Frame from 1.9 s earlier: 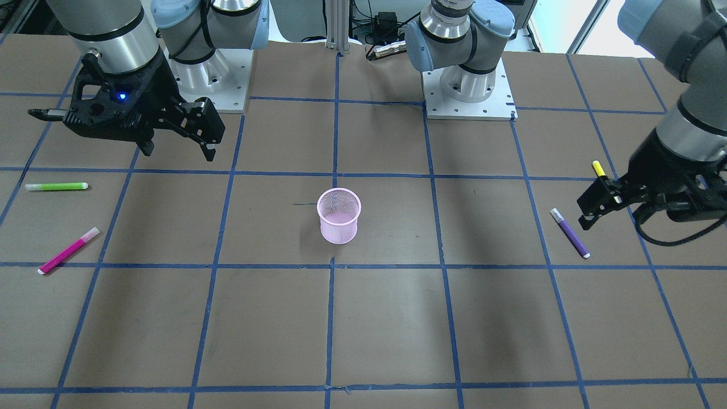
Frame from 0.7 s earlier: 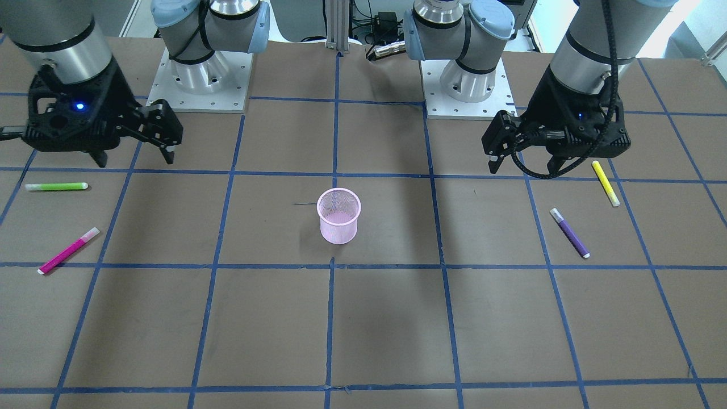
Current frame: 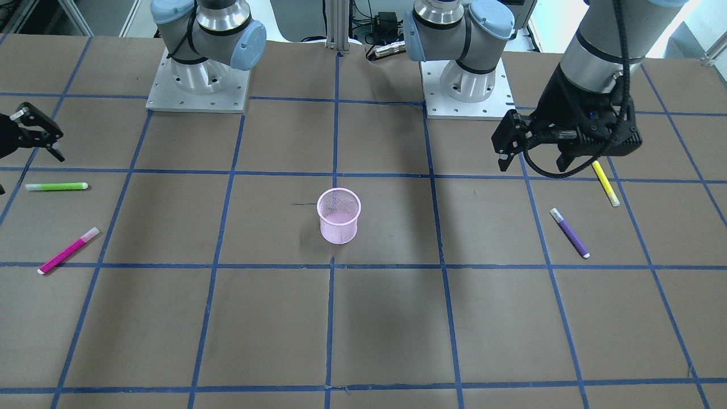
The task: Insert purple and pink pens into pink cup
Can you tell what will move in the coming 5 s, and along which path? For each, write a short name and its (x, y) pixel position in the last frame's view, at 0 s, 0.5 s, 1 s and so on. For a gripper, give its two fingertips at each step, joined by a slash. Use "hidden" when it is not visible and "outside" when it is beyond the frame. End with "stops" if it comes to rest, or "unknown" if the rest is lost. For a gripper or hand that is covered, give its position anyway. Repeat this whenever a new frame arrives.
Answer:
pink pen: (69, 251) (69, 251) (69, 251) (69, 251) (69, 251) (69, 251) (71, 251) (72, 243) (72, 232) (112, 217) (167, 203)
purple pen: (570, 233) (570, 233) (570, 233) (570, 233) (570, 233) (570, 233) (570, 233) (569, 233) (568, 233) (592, 234) (608, 234)
robot's left gripper: (556, 168)/(503, 168) (612, 185)/(566, 194) (621, 213)/(586, 229) (609, 226)/(579, 242) (604, 242)/(576, 258) (599, 247)/(573, 263) (591, 249)/(572, 261) (584, 251)/(573, 257) (582, 251)/(577, 255) (612, 253)/(607, 257) (633, 255)/(628, 259)
robot's right gripper: (62, 160)/(6, 189) (37, 197)/(10, 242) (39, 231)/(40, 272) (41, 247)/(55, 280) (41, 249)/(53, 276) (46, 249)/(58, 274) (50, 256)/(56, 269) (45, 259)/(48, 265) (38, 239)/(38, 246) (79, 216)/(76, 223) (144, 200)/(141, 208)

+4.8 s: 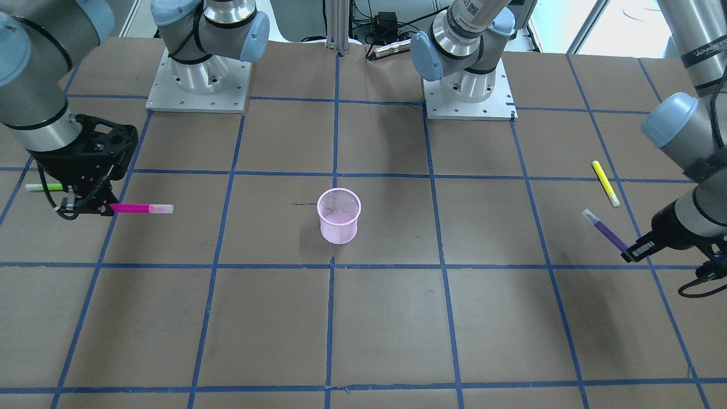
pink pen: (140, 208) (199, 198) (259, 188) (295, 188) (312, 198) (321, 204) (329, 209) (336, 214) stops
purple pen: (608, 234) (609, 233) (610, 232) (611, 232) (611, 233) (606, 236) (601, 239) (582, 241) (502, 233) (422, 225) (356, 219)
robot's left gripper: (629, 254)/(623, 258) (634, 255)/(628, 258) (632, 254)/(626, 258) (635, 255)/(628, 259) (633, 256)/(626, 259) (631, 259)/(624, 262) (633, 259)/(626, 262) (609, 268)/(602, 271) (513, 272)/(504, 275) (421, 254)/(413, 257) (374, 234)/(366, 237)
robot's right gripper: (111, 206)/(108, 214) (190, 191)/(186, 199) (255, 177)/(252, 183) (279, 178)/(277, 183) (295, 189)/(294, 194) (305, 196)/(304, 203) (309, 188)/(305, 211) (285, 174)/(271, 209) (226, 157)/(193, 195) (190, 148)/(138, 179) (196, 140)/(133, 152)

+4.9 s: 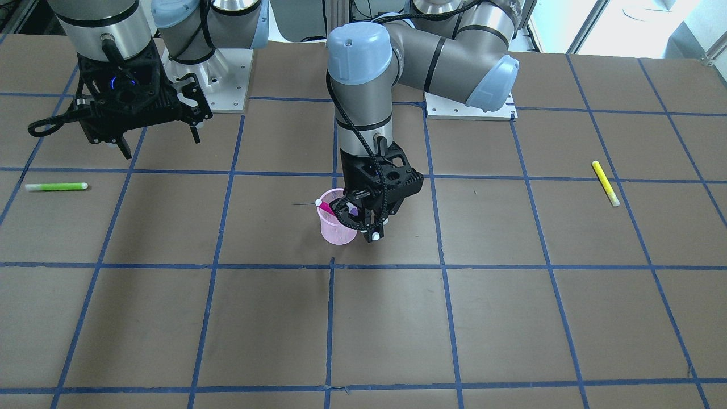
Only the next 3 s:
purple pen: (357, 219) (351, 217) (346, 216) (342, 217) stops
robot's left gripper: (379, 237)/(371, 240) (368, 230)/(360, 233) (367, 227)/(359, 230) (365, 224)/(357, 228) (375, 215)/(340, 229) (415, 221)/(367, 231) (510, 205)/(458, 210)
robot's right gripper: (195, 141)/(133, 156) (206, 143)/(144, 144) stops

